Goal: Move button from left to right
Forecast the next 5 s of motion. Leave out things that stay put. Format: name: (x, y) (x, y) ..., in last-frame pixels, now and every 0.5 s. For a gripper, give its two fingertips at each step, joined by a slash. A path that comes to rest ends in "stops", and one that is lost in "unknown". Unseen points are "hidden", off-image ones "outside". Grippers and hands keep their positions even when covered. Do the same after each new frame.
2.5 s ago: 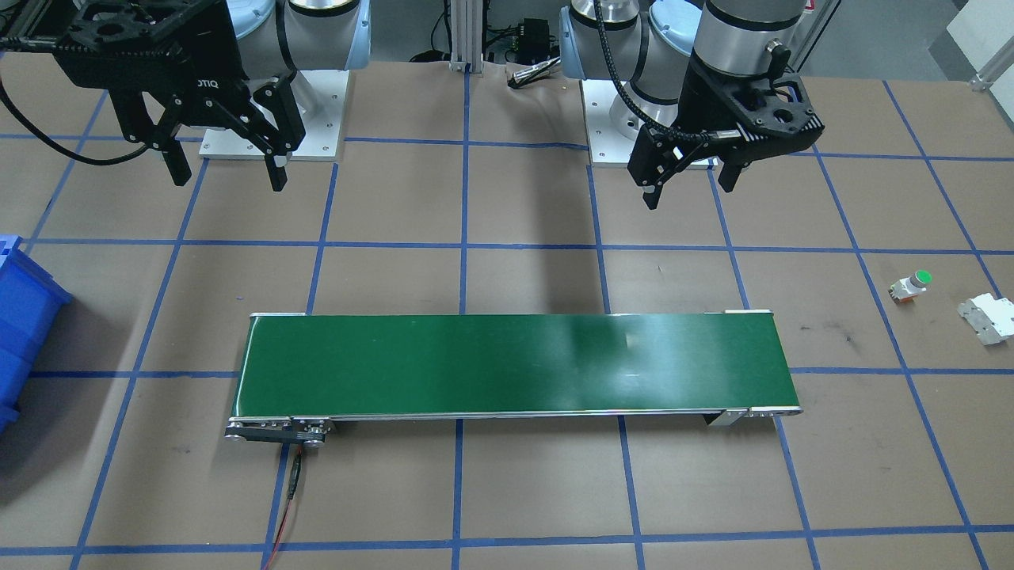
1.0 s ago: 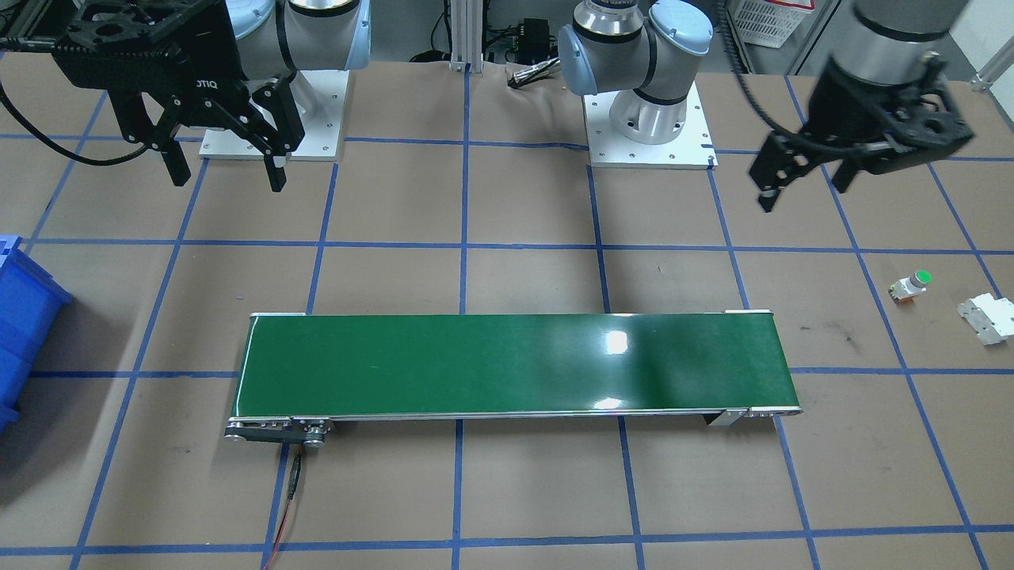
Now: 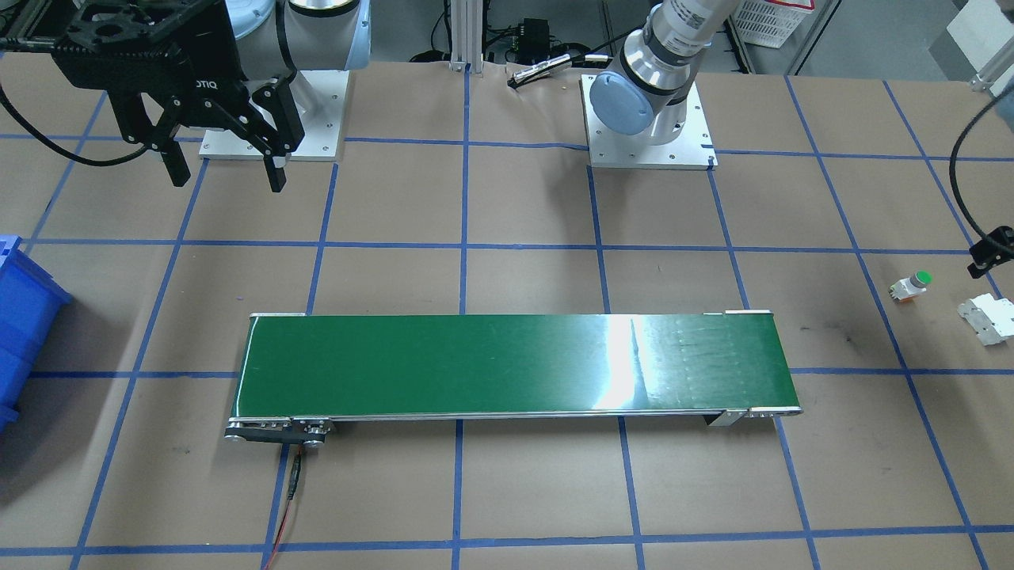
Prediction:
green-capped push button: (909, 287) (909, 287) (909, 287) (909, 287) (909, 287) (904, 301) (898, 321) (877, 334) (820, 333) (763, 333) (733, 331)
right gripper: (974, 275)/(1012, 279) (934, 281)/(960, 282) (908, 287)/(930, 285) (898, 293)/(922, 288) (898, 293)/(922, 288) (891, 307)/(917, 304) (882, 326)/(911, 323) (860, 338)/(890, 337) (803, 337)/(834, 337) (747, 335)/(777, 337) (718, 328)/(747, 338)

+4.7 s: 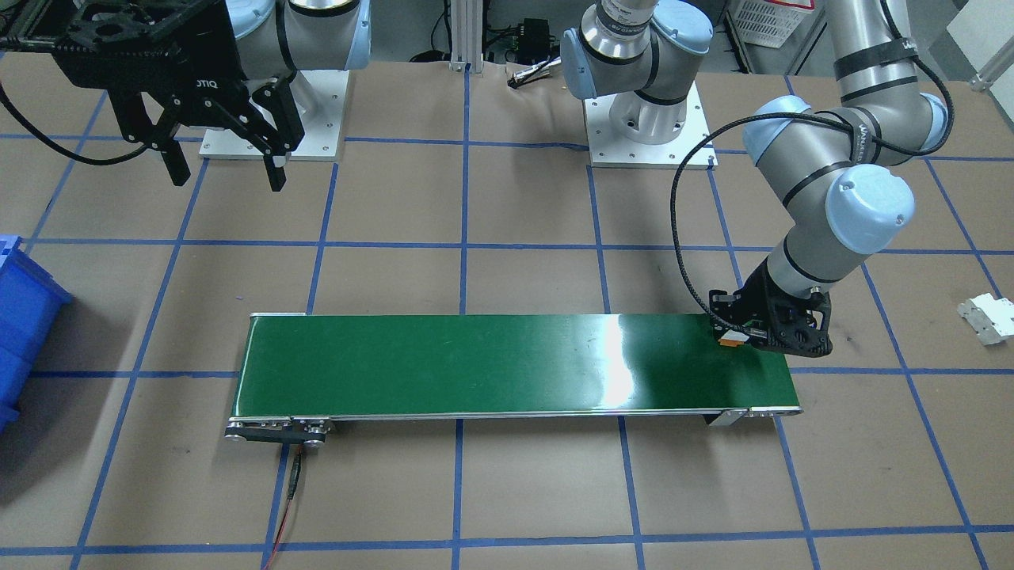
green-capped push button: (738, 332) (729, 329) (731, 341) (733, 352) (718, 350) (698, 345) (652, 344) (599, 345) (544, 345) (486, 346) (429, 347)
left gripper: (181, 185)/(279, 190) (181, 185)/(279, 190) (181, 185)/(279, 190) (181, 185)/(279, 190) (181, 185)/(279, 190) (181, 185)/(279, 190) (183, 191)/(281, 196) (187, 198)/(283, 203) (203, 227)/(294, 226) (231, 273)/(312, 263) (258, 319)/(331, 301)
right gripper: (722, 334)/(753, 337) (715, 323)/(743, 339) (720, 333)/(742, 352) (724, 343)/(742, 366) (711, 341)/(727, 365) (692, 335)/(709, 360) (683, 329)/(714, 362) (676, 323)/(725, 364) (676, 310)/(738, 346) (680, 291)/(752, 310) (684, 272)/(766, 274)

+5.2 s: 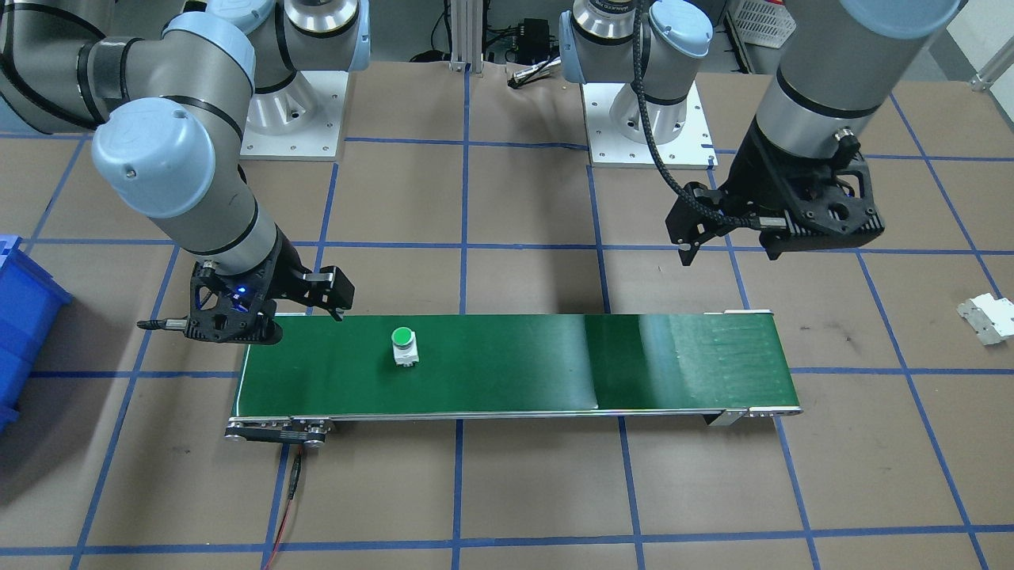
green-capped push button: (404, 347) (345, 348) (290, 349) (249, 349) (219, 350) hidden hidden hidden hidden hidden hidden
left gripper: (269, 339)/(339, 317) (282, 350)/(324, 337) (281, 358)/(302, 351) (239, 358)/(263, 348) (209, 358)/(235, 347) outside outside outside outside outside outside
right gripper: (686, 264)/(772, 258) (680, 252)/(768, 247) (675, 242)/(766, 239) stops

